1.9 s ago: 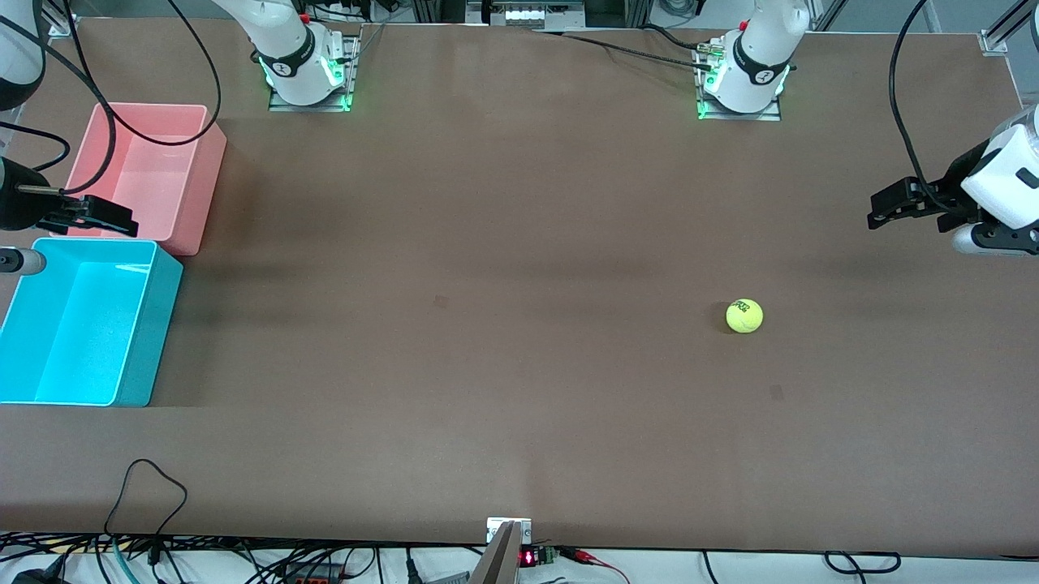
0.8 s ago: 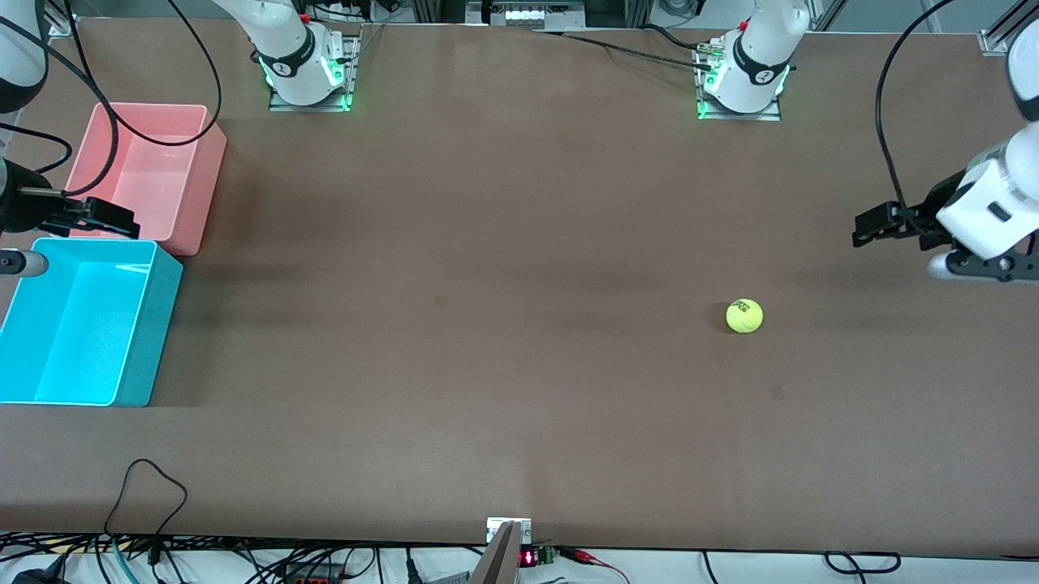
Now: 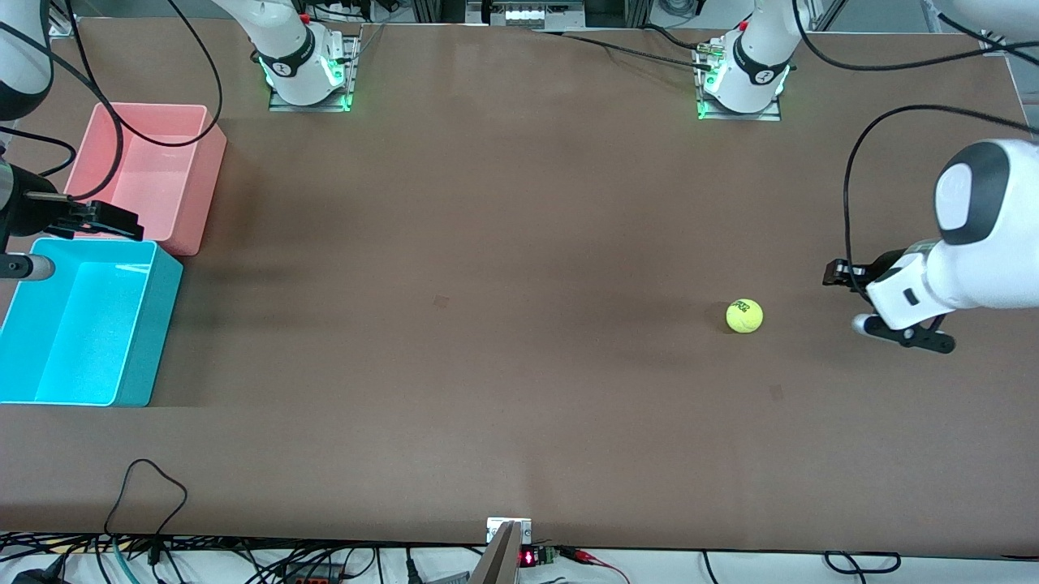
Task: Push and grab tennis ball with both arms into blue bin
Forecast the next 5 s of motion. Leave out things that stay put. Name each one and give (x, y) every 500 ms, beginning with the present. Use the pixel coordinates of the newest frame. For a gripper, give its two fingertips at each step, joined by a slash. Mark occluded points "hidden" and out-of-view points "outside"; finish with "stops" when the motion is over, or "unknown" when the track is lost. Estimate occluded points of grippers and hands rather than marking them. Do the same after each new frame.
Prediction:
yellow tennis ball: (744, 315) (744, 315) (744, 315) (744, 315) (744, 315) (744, 315) (672, 327) (589, 341) (533, 348) (479, 354) (431, 360)
robot's left gripper: (825, 279)/(852, 286) (815, 286)/(816, 286) (812, 304)/(812, 305) (809, 317)/(809, 317) (808, 318)/(808, 319) (787, 314)/(787, 314) (697, 309)/(697, 309) (744, 318)/(744, 319) (785, 343)/(786, 343) (803, 357)/(803, 358) (815, 341)/(822, 345)
robot's right gripper: (75, 233)/(137, 234) (97, 244)/(156, 246) (108, 244)/(167, 244) (109, 231)/(167, 232) (121, 236)/(177, 237) (144, 251)/(197, 251) (174, 268)/(224, 268) (191, 270)/(239, 269) (202, 278)/(249, 277) (226, 295)/(271, 293) (268, 316)/(314, 309)

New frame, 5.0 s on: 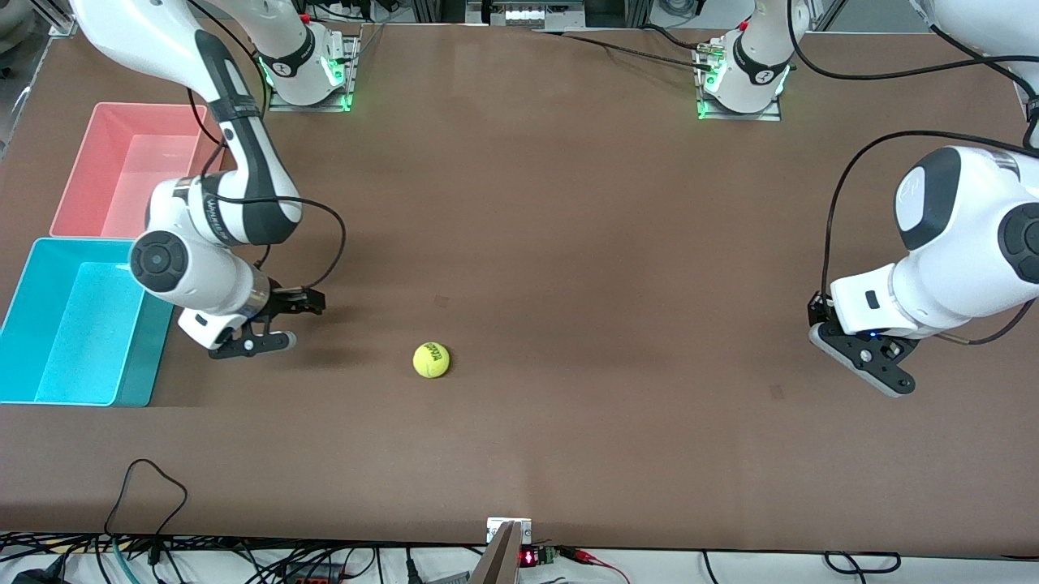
yellow tennis ball: (430, 360) (424, 364) (427, 368) (431, 370) (431, 371) (432, 371) (431, 372) (429, 373) (427, 374) (346, 352) (223, 318)
robot's left gripper: (814, 339)/(823, 345) (806, 316)/(855, 334) (880, 320)/(945, 331) (904, 282)/(971, 284) (905, 267)/(971, 268) (905, 258)/(970, 257) (884, 232)/(948, 232) (869, 238)/(931, 239) (868, 229)/(931, 230) stops
robot's right gripper: (270, 317)/(316, 310) (310, 339)/(356, 330) (355, 347)/(400, 337) (388, 353)/(431, 341) (405, 362)/(447, 351) (408, 368)/(450, 357) (414, 373)/(455, 362) (416, 374)/(453, 363) (420, 374)/(449, 366) (368, 370)/(400, 364) (195, 314)/(232, 309)

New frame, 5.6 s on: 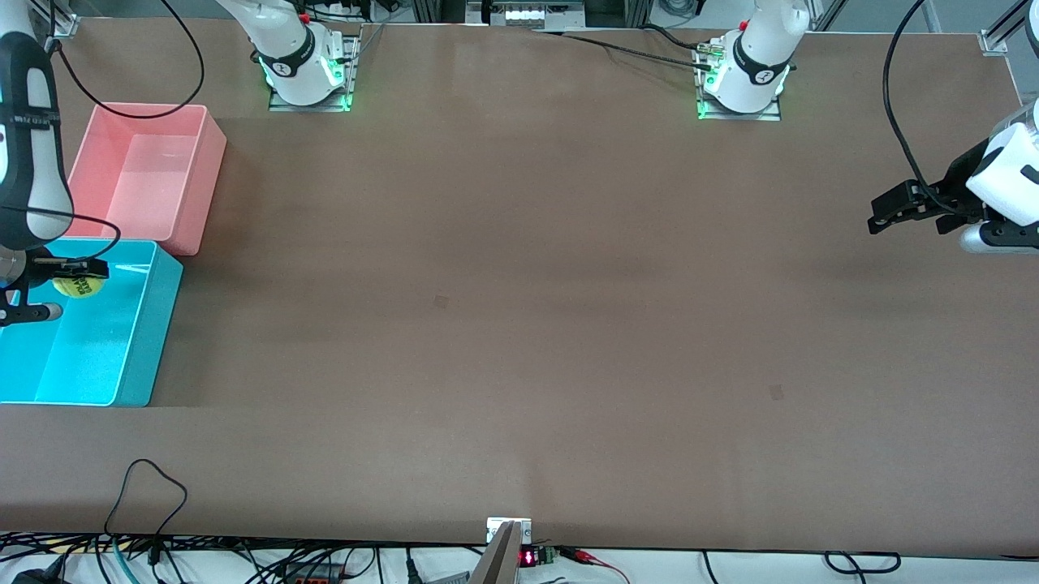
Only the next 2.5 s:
yellow tennis ball: (78, 277) (102, 285) (115, 286) stops
robot's right gripper: (69, 275)/(105, 273) (94, 287)/(127, 285) (98, 280)/(136, 279) (80, 291)/(129, 289) (32, 284)/(91, 279) (63, 244)/(126, 242)

